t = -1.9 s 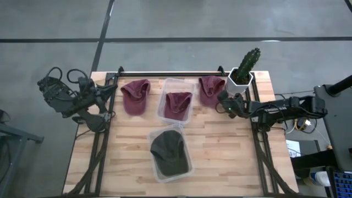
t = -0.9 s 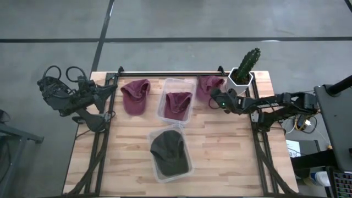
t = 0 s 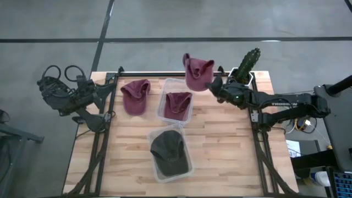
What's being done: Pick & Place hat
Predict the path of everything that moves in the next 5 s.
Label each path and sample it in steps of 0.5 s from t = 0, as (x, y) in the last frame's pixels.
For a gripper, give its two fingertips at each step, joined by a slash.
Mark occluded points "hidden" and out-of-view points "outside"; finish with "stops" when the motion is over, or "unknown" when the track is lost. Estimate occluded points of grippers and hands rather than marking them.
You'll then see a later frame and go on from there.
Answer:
maroon baseball cap: (198, 73) (180, 91) (180, 96) (179, 100) (178, 105) stops
robot's left gripper: (117, 85)/(117, 85) (116, 84)/(116, 84) (116, 84)/(116, 84) (116, 84)/(116, 84) (118, 88)/(118, 88) (127, 101)/(127, 101) (128, 106)/(131, 105) (124, 101)/(129, 99) (120, 98)/(126, 98) (122, 101)/(128, 101) (126, 101)/(126, 101)
robot's right gripper: (206, 84)/(206, 84) (192, 97)/(192, 97) (186, 101)/(186, 101) (183, 104)/(186, 106) (170, 107)/(177, 107) (168, 97)/(174, 94) (168, 96)/(174, 89) (170, 97)/(175, 90) (170, 97)/(175, 90) (170, 96)/(175, 89) (170, 94)/(175, 87)

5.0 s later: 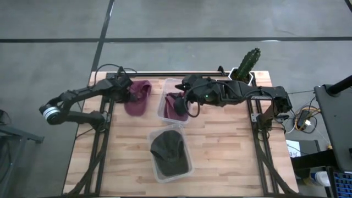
maroon baseball cap: (137, 97) (137, 80) (136, 62) (147, 70) (160, 82) (172, 95) (177, 99) stops
robot's left gripper: (126, 101)/(126, 101) (123, 85)/(124, 85) (121, 71)/(121, 71) (131, 75)/(131, 75) (150, 86)/(151, 86) (161, 96)/(161, 96) (163, 96)/(164, 95) (156, 93)/(158, 92) (151, 88)/(152, 87) stops
robot's right gripper: (170, 94)/(175, 87) (170, 90)/(176, 83) (172, 82)/(178, 78) (172, 80)/(178, 76) (172, 79)/(178, 76) (172, 85)/(178, 80) (173, 87)/(179, 82) (174, 91)/(179, 86) (183, 89)/(183, 89) (184, 94)/(184, 94) (183, 105)/(183, 105)

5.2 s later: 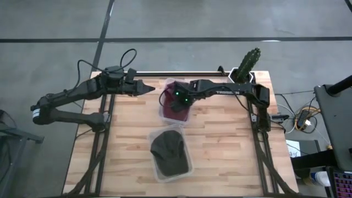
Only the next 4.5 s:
robot's left gripper: (149, 87)/(150, 86) (149, 86)/(149, 86) (138, 91)/(138, 91) (131, 99)/(131, 99) (136, 110)/(136, 110) (134, 114)/(134, 114) (134, 113)/(134, 113) (133, 112)/(133, 112) (137, 113)/(137, 113) (138, 110)/(138, 110)
robot's right gripper: (182, 105)/(182, 105) (173, 98)/(173, 98) (171, 103)/(171, 103) (195, 102)/(195, 102) (204, 109)/(204, 109) (210, 118)/(210, 118) (218, 117)/(218, 117) (220, 118)/(220, 118) stops

